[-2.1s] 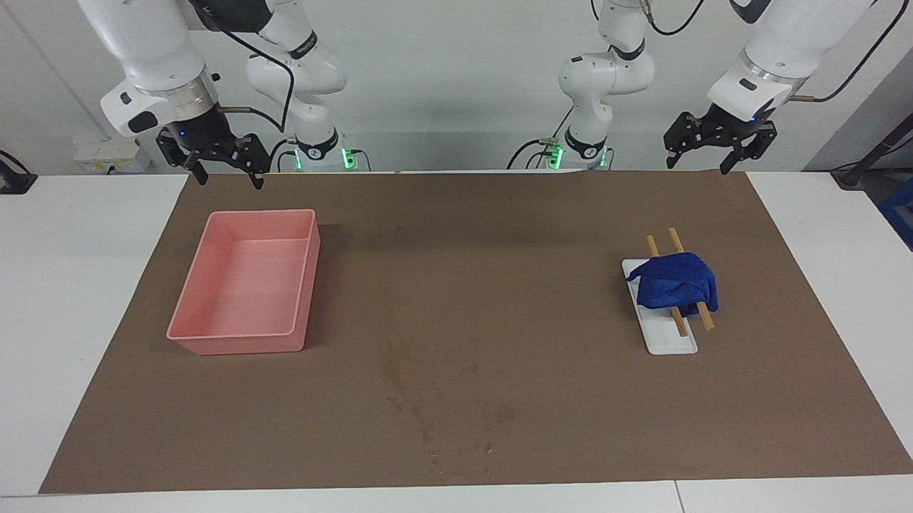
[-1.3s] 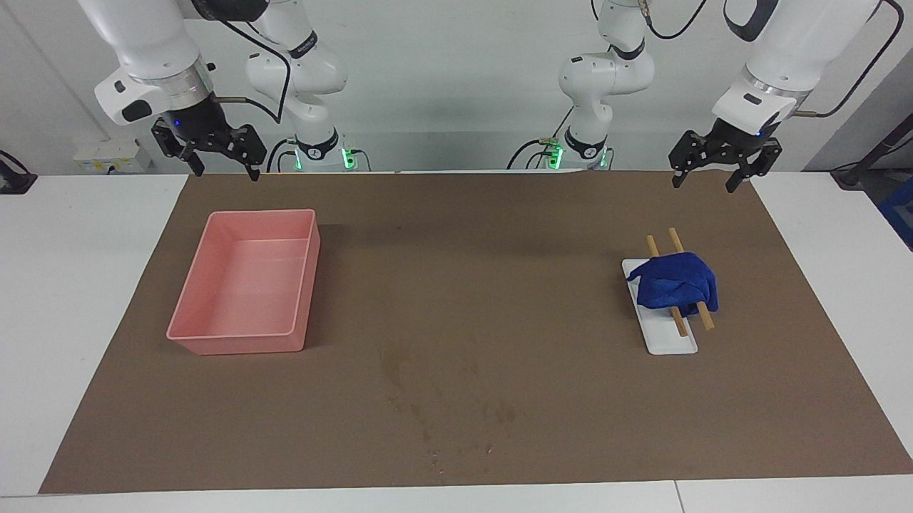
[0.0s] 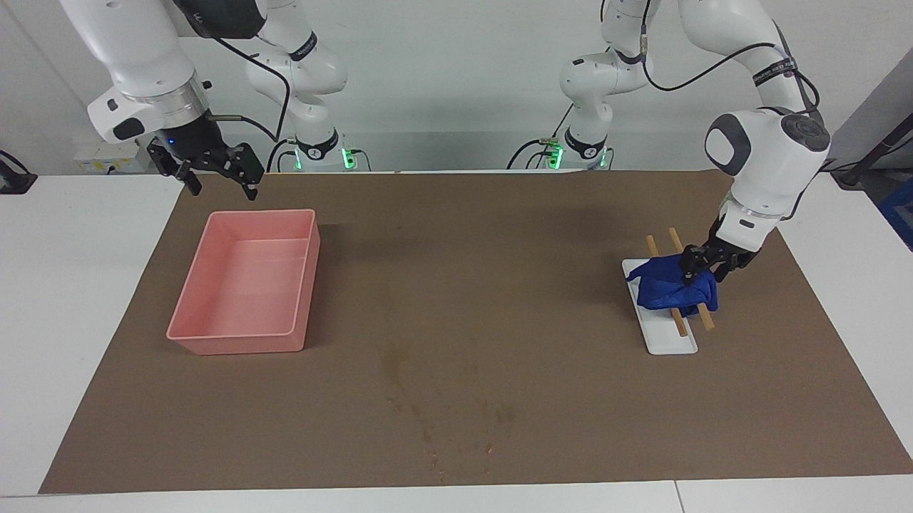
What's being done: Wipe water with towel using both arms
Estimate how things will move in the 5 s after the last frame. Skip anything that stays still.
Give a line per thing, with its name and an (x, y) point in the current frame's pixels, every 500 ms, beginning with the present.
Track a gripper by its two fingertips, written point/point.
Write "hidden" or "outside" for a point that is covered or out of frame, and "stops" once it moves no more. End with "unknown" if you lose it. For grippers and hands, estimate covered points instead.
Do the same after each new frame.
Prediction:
blue towel: (675, 284) (674, 285) (644, 268) (572, 245) (516, 233) (486, 234) (479, 230) (479, 228) (483, 232) (475, 239) (452, 286)
robot's left gripper: (689, 283)/(721, 279) (696, 283)/(706, 282) (676, 259)/(682, 257) (592, 234)/(594, 230) (540, 221)/(539, 215) (509, 221)/(506, 214) (501, 211)/(499, 204) (487, 204)/(485, 197) (490, 212)/(486, 205) (479, 213)/(476, 206) (516, 227)/(503, 205)
robot's right gripper: (199, 191)/(252, 196) (202, 191)/(254, 195) (203, 191)/(256, 195) (247, 188)/(294, 191) (345, 181)/(384, 189) (427, 175)/(453, 191) (459, 204)/(480, 222) (468, 229)/(479, 252) (476, 241)/(483, 255) (470, 253)/(472, 257) (446, 293)/(448, 296)

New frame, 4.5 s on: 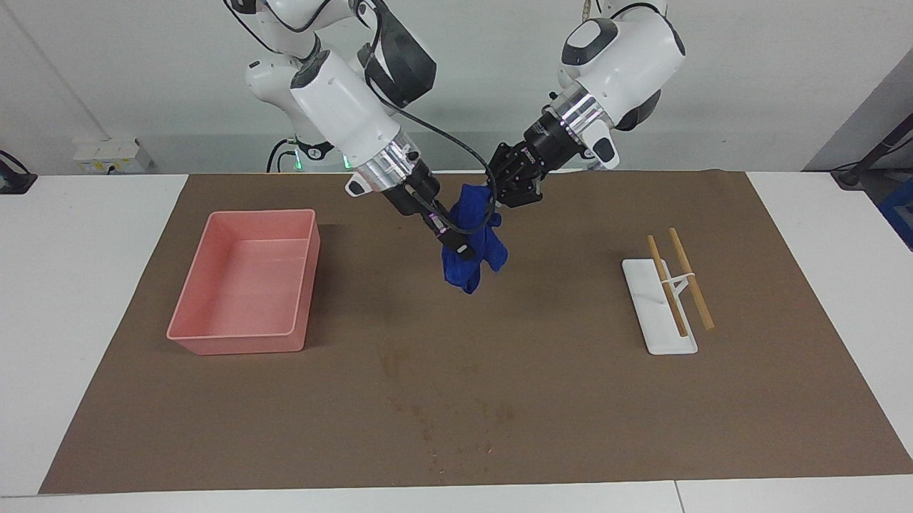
blue towel: (474, 239) (450, 290) (426, 340) (402, 390) (402, 388) (402, 367) (398, 332) (391, 285) (367, 245) (306, 235) (263, 249)
robot's left gripper: (480, 213)/(477, 207) (522, 229)/(510, 206) (612, 239)/(624, 222) (632, 213)/(679, 209) (657, 180)/(707, 180) (662, 176)/(713, 177) (662, 174)/(712, 174) (662, 173)/(711, 173) (664, 173)/(714, 173) (675, 174)/(723, 173) (672, 174)/(721, 173)
robot's right gripper: (468, 255)/(470, 258) (445, 298)/(447, 300) (400, 364)/(404, 366) (394, 400)/(397, 401) (396, 391)/(399, 393) (395, 372)/(399, 374) (395, 333)/(399, 335) (388, 286)/(392, 288) (363, 242)/(367, 244) (295, 231)/(300, 234) (226, 259)/(231, 260)

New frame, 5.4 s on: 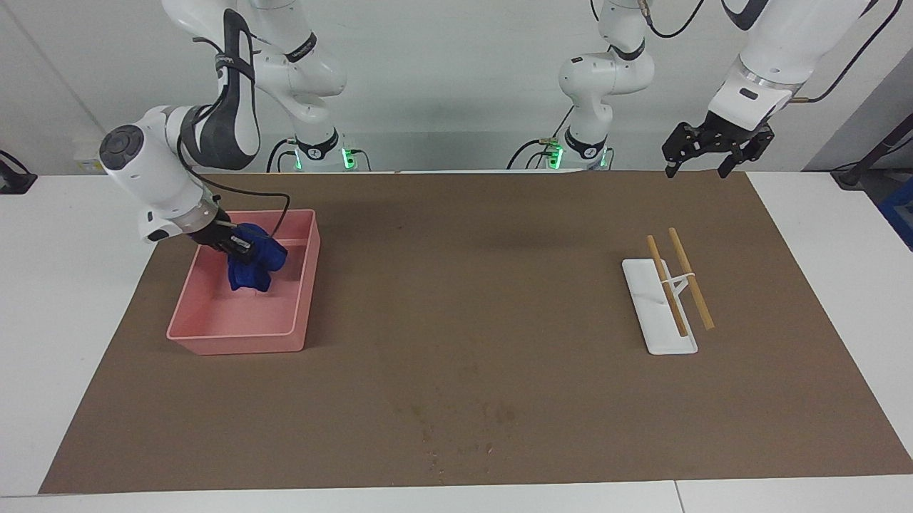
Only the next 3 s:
blue towel: (255, 258) (279, 257) (282, 266) stops
robot's right gripper: (244, 260)/(249, 262) (280, 257)/(288, 259) (245, 232)/(282, 239) (207, 195)/(255, 202) (186, 178)/(237, 187) (192, 174)/(243, 182) (194, 174)/(244, 182)

